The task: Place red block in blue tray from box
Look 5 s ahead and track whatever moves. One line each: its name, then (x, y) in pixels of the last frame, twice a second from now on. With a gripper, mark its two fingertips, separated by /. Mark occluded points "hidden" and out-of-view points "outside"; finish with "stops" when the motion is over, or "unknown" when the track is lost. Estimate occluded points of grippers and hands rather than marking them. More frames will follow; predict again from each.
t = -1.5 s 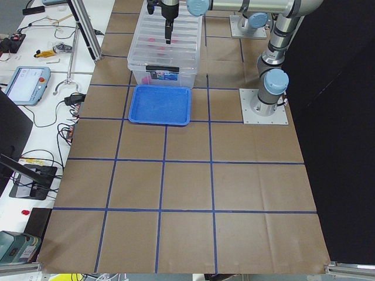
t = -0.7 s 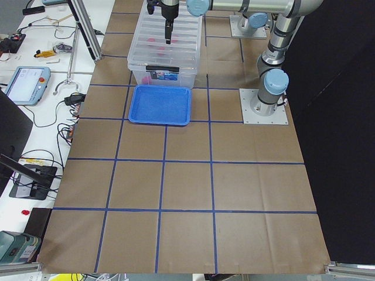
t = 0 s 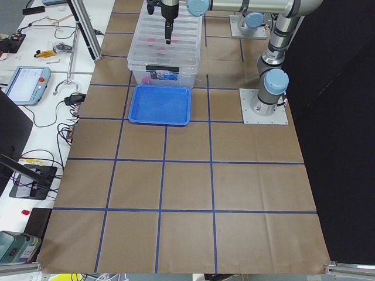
clear ribbed box lid: (168, 31) (168, 31) (168, 31) (168, 31) (168, 28) (169, 24) (169, 19) (170, 14) (171, 9) stops
robot's left gripper: (168, 43)/(170, 32) (168, 43)/(170, 32) (168, 43)/(170, 32) (168, 43)/(170, 32) (168, 43)/(170, 32) (167, 45)/(171, 34) (167, 48)/(174, 38) (166, 50)/(177, 41) (164, 51)/(179, 46) (166, 54)/(182, 53) (163, 63)/(178, 63)
robot's right gripper: outside outside (177, 1)/outside (179, 6)/outside (178, 8)/(178, 1) (177, 5)/outside (178, 0)/outside outside outside outside outside

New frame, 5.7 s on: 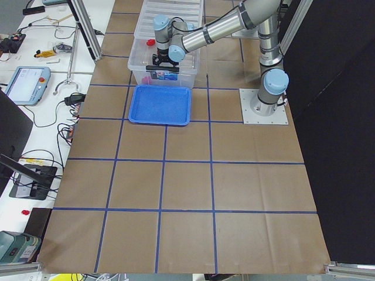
red block: hidden hidden hidden (167, 64) (165, 53) (164, 63) (162, 76) (161, 88) (161, 100) (161, 102) (162, 104)
robot's left gripper: (159, 71)/(173, 71) (162, 73)/(175, 74) (163, 74)/(173, 74) (165, 70)/(171, 70) (162, 55)/(168, 55) (163, 54)/(169, 54) (161, 72)/(168, 72) (159, 88)/(165, 89) (158, 100)/(164, 100) (154, 101)/(166, 101) (152, 88)/(169, 88)

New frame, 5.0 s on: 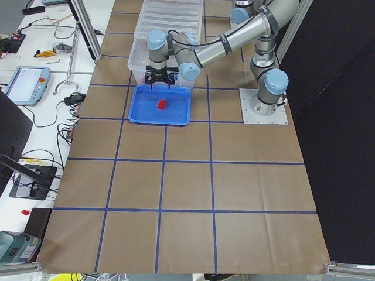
clear ribbed box lid: (171, 8) (171, 11) (170, 14) (170, 17) (169, 21) (169, 25) (168, 28) stops
robot's left gripper: (152, 89)/(169, 89) (152, 67)/(169, 65) (151, 46)/(167, 40) (156, 38)/(167, 30) (161, 38)/(169, 28) (163, 39)/(168, 28) (167, 39)/(170, 28) (172, 38)/(174, 27) stops
robot's right gripper: outside outside outside outside outside (176, 1)/outside (176, 3)/outside (174, 0)/outside outside outside outside

